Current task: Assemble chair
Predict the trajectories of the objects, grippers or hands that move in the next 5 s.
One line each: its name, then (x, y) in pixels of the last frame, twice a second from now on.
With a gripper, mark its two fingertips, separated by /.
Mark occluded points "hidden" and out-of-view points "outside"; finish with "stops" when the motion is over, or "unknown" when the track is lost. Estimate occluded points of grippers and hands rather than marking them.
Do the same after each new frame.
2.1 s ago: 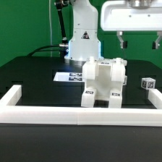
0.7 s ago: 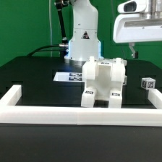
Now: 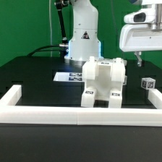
white toy chair: (104, 79) (104, 79) (105, 78) (105, 77) (105, 76) (105, 76) (105, 76) (100, 77) (97, 77) stops
gripper: (144, 66)/outside (143, 69)/outside (143, 78)/outside (141, 82)/(161, 81) (141, 65)/outside (134, 56)/(156, 55) (126, 57)/(148, 56) (120, 60)/(143, 59) (119, 63)/(143, 62) (124, 60)/(148, 59) (111, 53)/(136, 52)

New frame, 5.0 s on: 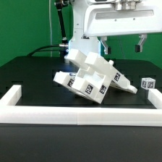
white toy chair: (95, 77) (95, 78) (92, 78) (90, 79) (88, 79) (86, 78) stops
gripper: (111, 53)/(136, 52) (106, 52)/(131, 51) (95, 55)/(121, 53) (87, 63)/(112, 61) (81, 63)/(107, 62) (96, 52)/(121, 51) (114, 54)/(138, 53) (125, 55)/(148, 54) (133, 57)/(156, 57) (137, 63)/(160, 63) (141, 73)/outside

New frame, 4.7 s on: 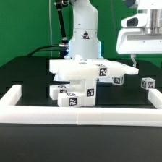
white tagged cube nut: (148, 84) (148, 84) (148, 84) (148, 84) (149, 80) (150, 73) (150, 65) (146, 62) (140, 52) (127, 49) (117, 50)
gripper: (139, 68)/(161, 67) (141, 73)/outside (142, 79)/outside (140, 85)/(160, 85) (145, 85)/(154, 85) (145, 84)/(154, 84) (146, 66)/(156, 66) (145, 65)/(154, 64) (135, 51)/(146, 50) (127, 52)/(137, 51) (114, 52)/(124, 51)

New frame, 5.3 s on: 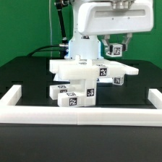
white toy chair: (86, 78) (86, 78) (86, 78) (87, 78) (87, 78) (85, 77) (83, 77) stops
white tagged cube nut: (115, 50) (97, 52) (95, 53) (94, 54) (92, 55) (87, 57) (85, 57) (85, 57) stops
gripper: (108, 51)/(117, 50) (93, 53)/(102, 52) (86, 51)/(96, 51) (86, 55)/(96, 54) (87, 57)/(97, 56) (83, 58)/(93, 57) (79, 58)/(89, 57) (79, 58)/(89, 57) (79, 58)/(90, 57) (78, 58)/(91, 58) (77, 58)/(89, 58)

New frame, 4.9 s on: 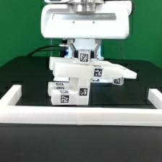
gripper: (78, 58)/(90, 58) (76, 58)/(87, 58) (78, 58)/(85, 59) (75, 57)/(90, 59) (72, 58)/(96, 59) (70, 60)/(97, 59) (70, 60)/(95, 58) (77, 60)/(87, 59) (77, 60)/(88, 59) (77, 60)/(88, 60) (78, 60)/(88, 60)

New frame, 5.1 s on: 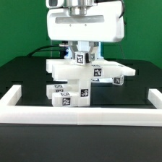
white tagged cube nut: (82, 58) (84, 58) (85, 58) (85, 58) (85, 58) (85, 58) (86, 59) (85, 59) (85, 59) (86, 59) (88, 59)
gripper: (79, 60)/(88, 60) (82, 59)/(88, 61) (78, 59)/(93, 61) (75, 59)/(100, 60) (73, 59)/(99, 59) (74, 60)/(95, 59) (79, 60)/(91, 59) (79, 59)/(90, 60) (79, 60)/(89, 60) (81, 59)/(89, 60) (83, 59)/(89, 60)

